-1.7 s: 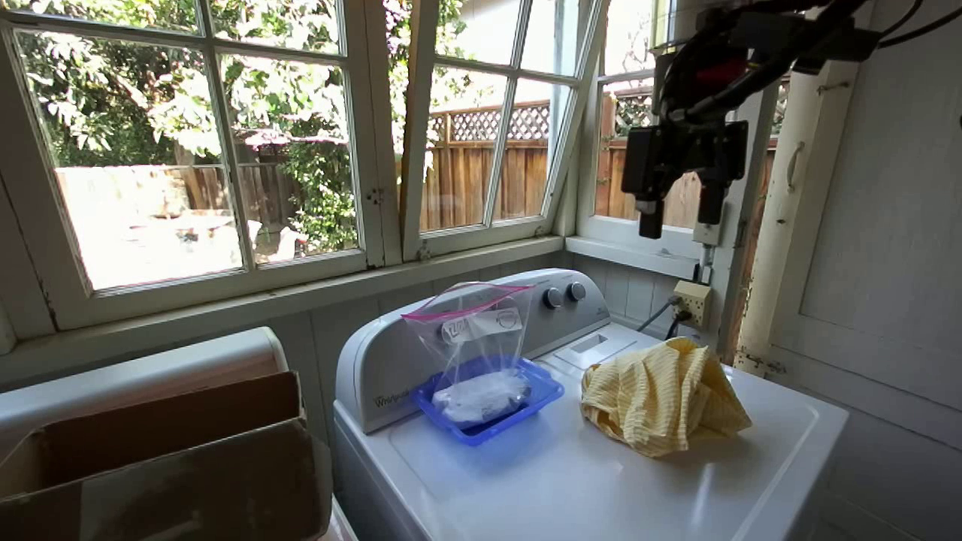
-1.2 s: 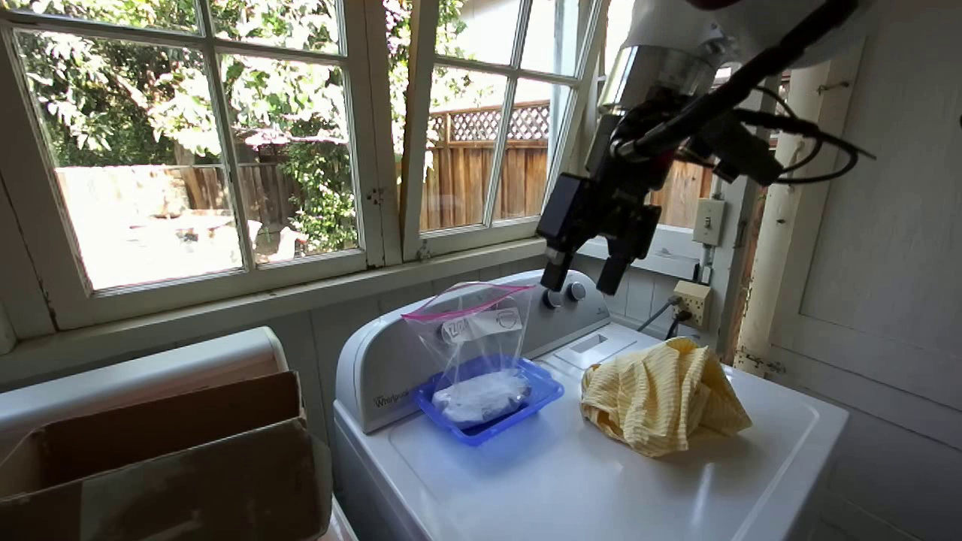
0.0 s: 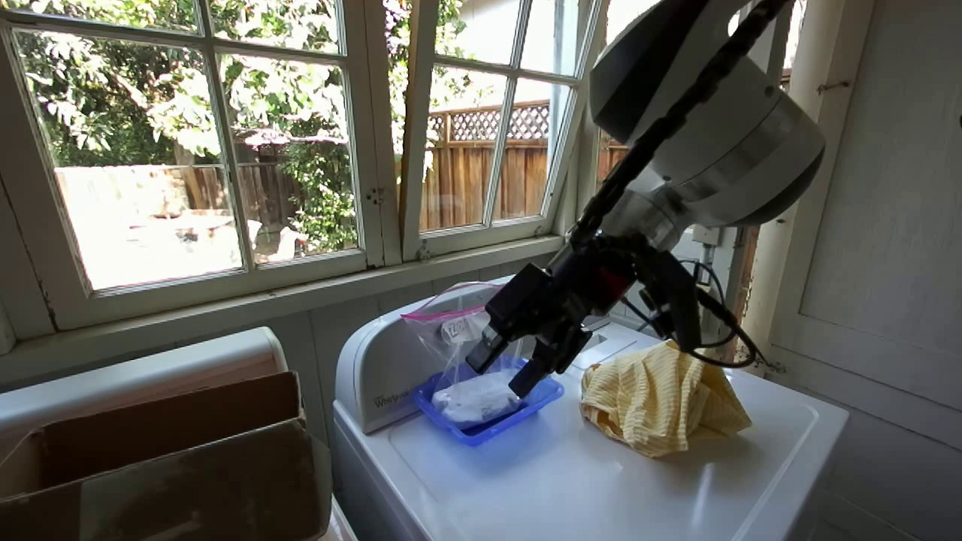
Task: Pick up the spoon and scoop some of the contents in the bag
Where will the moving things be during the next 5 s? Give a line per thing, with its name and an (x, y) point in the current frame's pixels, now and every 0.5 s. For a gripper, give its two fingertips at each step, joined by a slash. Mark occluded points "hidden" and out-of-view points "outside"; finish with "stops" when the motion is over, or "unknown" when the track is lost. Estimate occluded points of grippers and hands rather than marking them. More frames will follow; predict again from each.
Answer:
gripper: (514, 392)/(476, 370) (476, 501)/(436, 485) outside/(389, 534) outside outside outside outside outside outside (384, 539)/(380, 536) (433, 475)/(428, 474)

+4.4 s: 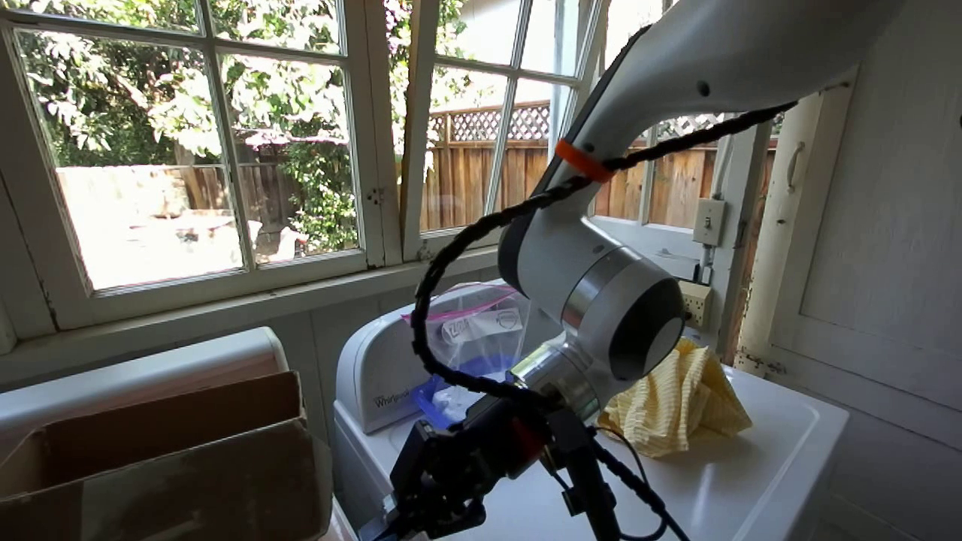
blue plastic scoop: hidden (387, 525) (425, 508) (460, 470) (484, 406) (505, 335) (495, 282) (486, 256) (483, 276) (485, 291) (479, 289)
gripper: outside (429, 485)/(425, 483) (447, 463)/(443, 464) (483, 413)/(478, 414) (524, 333)/(522, 335) (522, 285)/(520, 288) (506, 261)/(505, 263) (501, 236)/(500, 239) (497, 261)/(496, 264) (500, 275)/(498, 277) (496, 276)/(495, 279)

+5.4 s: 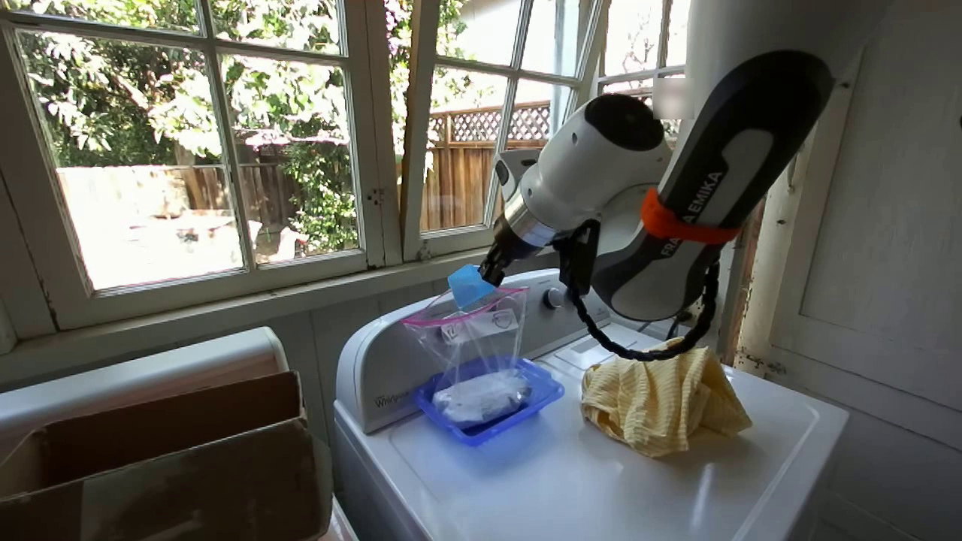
blue plastic scoop: (472, 286) (469, 288) (470, 296) (470, 303) (482, 300) (472, 293) (471, 319) (485, 330) (499, 319) (499, 326) (499, 333)
clear zip bag with white contents: (473, 356) (473, 356) (473, 357) (472, 358) (474, 357) (472, 355) (474, 363) (480, 366) (486, 362) (488, 366) (490, 369)
gripper: (485, 268)/(484, 271) (483, 273)/(482, 276) (493, 281)/(492, 284) (485, 290)/(484, 292) (501, 289)/(500, 291) (482, 272)/(480, 274) (479, 304)/(478, 307) (491, 314)/(490, 316) (507, 295)/(505, 297) (500, 309)/(499, 311) (525, 336)/(524, 338)

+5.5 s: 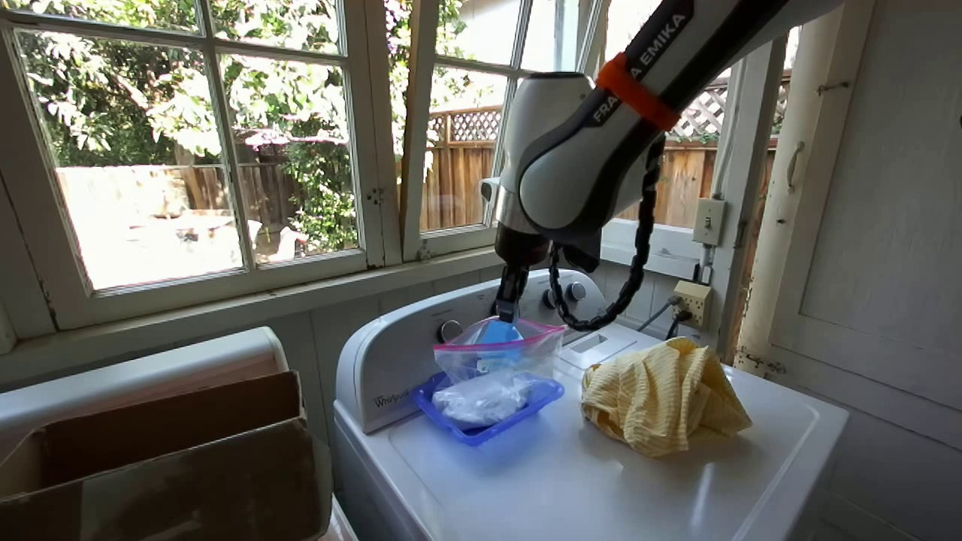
blue plastic scoop: (499, 340) (500, 355) (496, 369) (492, 378) (494, 380) (495, 382) (496, 385) (497, 387) (492, 387) (482, 385) (495, 362)
gripper: (508, 317)/(507, 320) (505, 333)/(505, 335) (497, 342)/(497, 345) (495, 342)/(495, 345) (503, 353)/(503, 356) (503, 347)/(502, 350) (507, 357)/(507, 360) (514, 365)/(513, 368) (508, 368)/(507, 370) (498, 377)/(496, 379) (521, 348)/(519, 349)

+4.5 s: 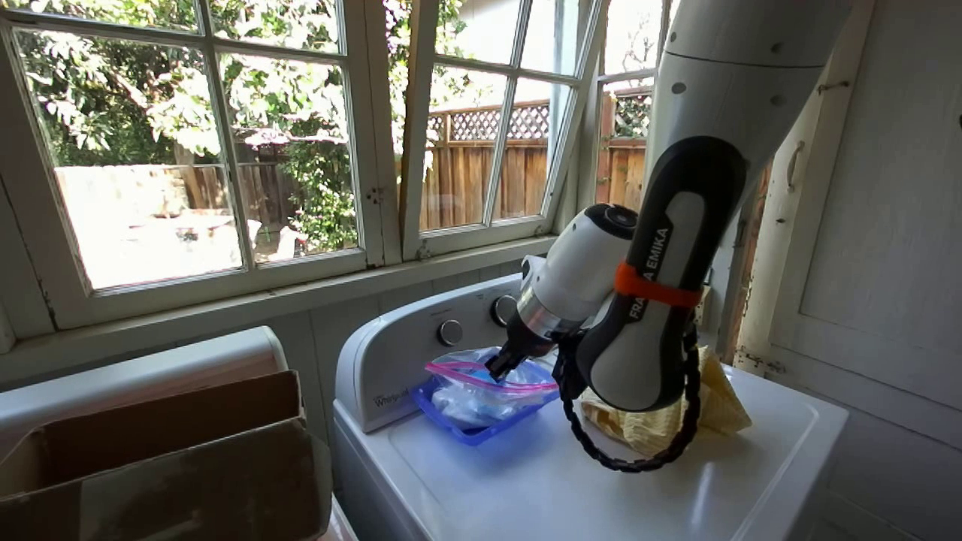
blue plastic scoop: (481, 385) (497, 361) (505, 354) (506, 353) (503, 352) (510, 339) (514, 330) (509, 323) (501, 314) (494, 304) (498, 314)
clear zip bag with white contents: (486, 389) (494, 377) (495, 376) (496, 377) (498, 377) (497, 373) (495, 371) (494, 367) stops
gripper: (499, 376)/(497, 378) (522, 347)/(520, 348) (528, 346)/(526, 347) (535, 342)/(533, 342) (529, 337)/(527, 336) (531, 332)/(528, 331) (544, 315)/(542, 313) (539, 326)/(536, 325) (531, 322)/(529, 320) (522, 292)/(520, 290) (527, 305)/(525, 303)

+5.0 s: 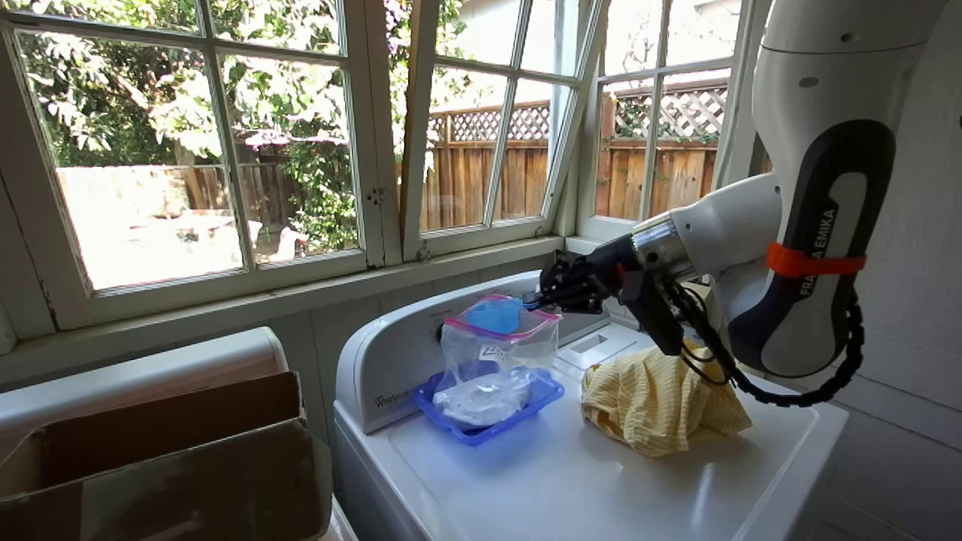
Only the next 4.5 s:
blue plastic scoop: (498, 314) (509, 315) (519, 311) (521, 269) (529, 253) (543, 278) (557, 313) (569, 363) (574, 405) (557, 437)
gripper: (527, 305)/(525, 303) (540, 302)/(538, 301) (554, 298)/(552, 296) (563, 258)/(561, 255) (569, 232)/(568, 228) (563, 229)/(563, 224) (626, 336)/(626, 333) (628, 352)/(629, 350) (620, 385)/(620, 384) (599, 419)/(599, 420)

